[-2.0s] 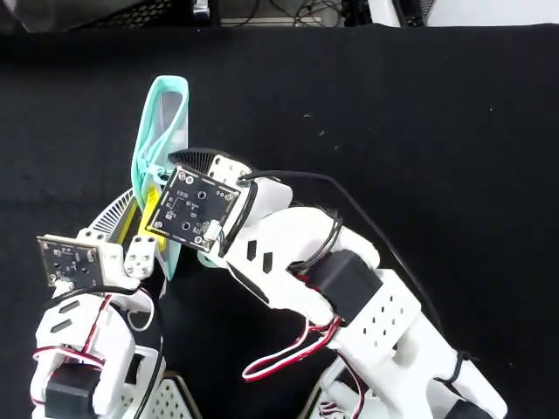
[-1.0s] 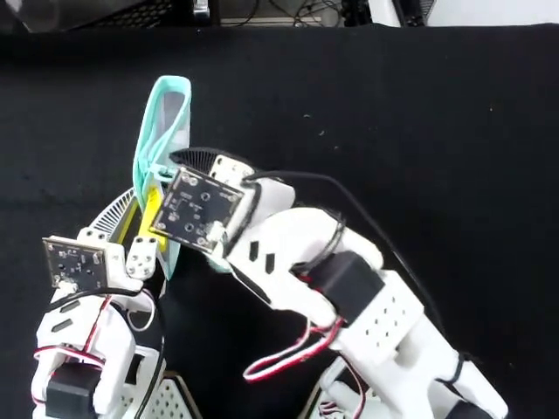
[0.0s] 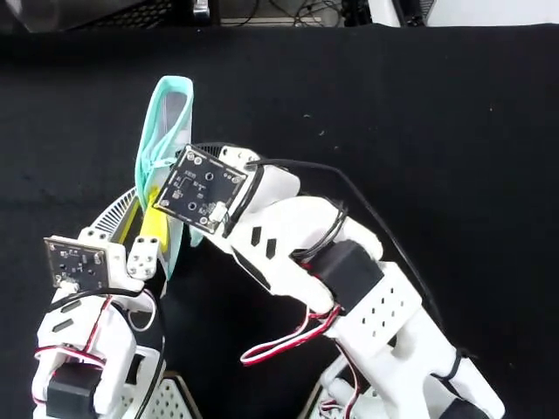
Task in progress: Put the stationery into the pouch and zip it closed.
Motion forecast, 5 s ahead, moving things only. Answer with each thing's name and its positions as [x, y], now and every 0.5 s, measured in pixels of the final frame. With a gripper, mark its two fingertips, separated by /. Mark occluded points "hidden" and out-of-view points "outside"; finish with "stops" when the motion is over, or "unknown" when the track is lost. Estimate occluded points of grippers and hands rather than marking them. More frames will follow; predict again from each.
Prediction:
clear pouch with mint trim: [166, 176] [172, 175] [189, 169] [206, 161] [197, 168] [187, 190] [182, 199] [184, 190] [181, 192] stops
left gripper: [143, 185]/[155, 186] [150, 186]/[161, 188] [159, 190]/[168, 192] [167, 198]/[180, 201] [164, 208]/[192, 215] [154, 225]/[197, 236] [145, 225]/[194, 237] [136, 200]/[183, 207] [143, 196]/[175, 200] [149, 191]/[167, 193] [154, 190]/[168, 193]
right gripper: [176, 153]/[176, 161] [184, 134]/[180, 145] [211, 103]/[205, 114] [233, 82]/[227, 93] [207, 107]/[203, 118] [188, 138]/[184, 150] [177, 156]/[172, 168] [177, 156]/[171, 168] [178, 154]/[172, 166] [179, 151]/[174, 165] [192, 133]/[185, 146]

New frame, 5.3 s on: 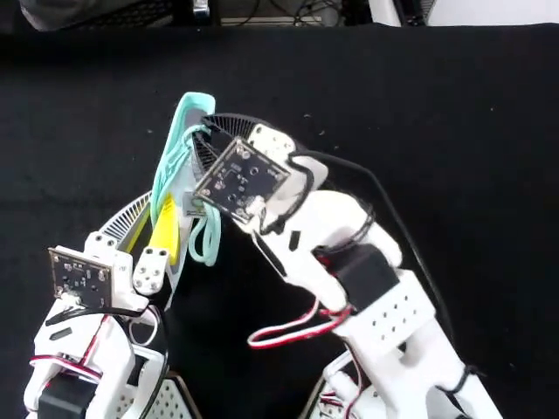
clear pouch with mint trim: [177, 192] [177, 189] [180, 187] [183, 186] [185, 185] [185, 185] [180, 189] [162, 189] [135, 187] [108, 185] [190, 175]
left gripper: [156, 189]/[169, 193] [156, 188]/[169, 191] [158, 188]/[170, 191] [159, 188]/[170, 191] [161, 188]/[171, 191] [161, 188]/[171, 191] [155, 191]/[167, 194] [139, 177]/[151, 180] [115, 150]/[126, 153] [92, 123]/[102, 127] [218, 127]/[230, 129]
right gripper: [201, 119]/[193, 132] [202, 99]/[194, 111] [218, 85]/[209, 96] [235, 71]/[223, 81] [248, 59]/[235, 69] [249, 58]/[236, 69] [263, 79]/[236, 90] [294, 117]/[262, 125] [335, 166]/[307, 171] [376, 215]/[351, 216] [371, 215]/[350, 217]

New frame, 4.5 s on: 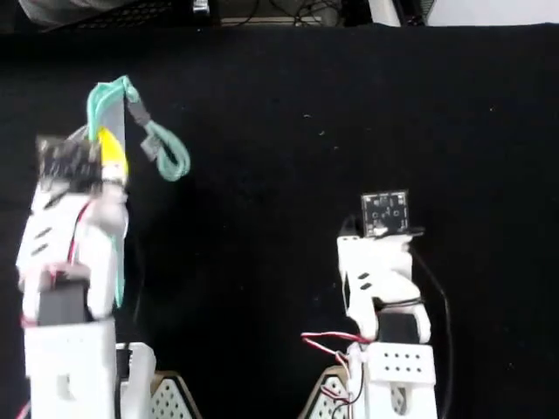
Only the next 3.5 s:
clear pouch with mint trim: [108, 185] [190, 175] [212, 238] stops
left gripper: [92, 123]/[102, 127] [218, 127]/[230, 129] [214, 122]/[259, 134] [133, 168]/[169, 175] [112, 243]/[147, 248] [114, 258]/[147, 263] [107, 264]/[142, 269] [107, 264]/[142, 269]
right gripper: [376, 215]/[351, 216] [371, 215]/[350, 217] [371, 215]/[350, 217] [363, 216]/[342, 219] [356, 223]/[339, 227] [367, 244]/[354, 245] [383, 251]/[369, 251] [383, 251]/[369, 251]

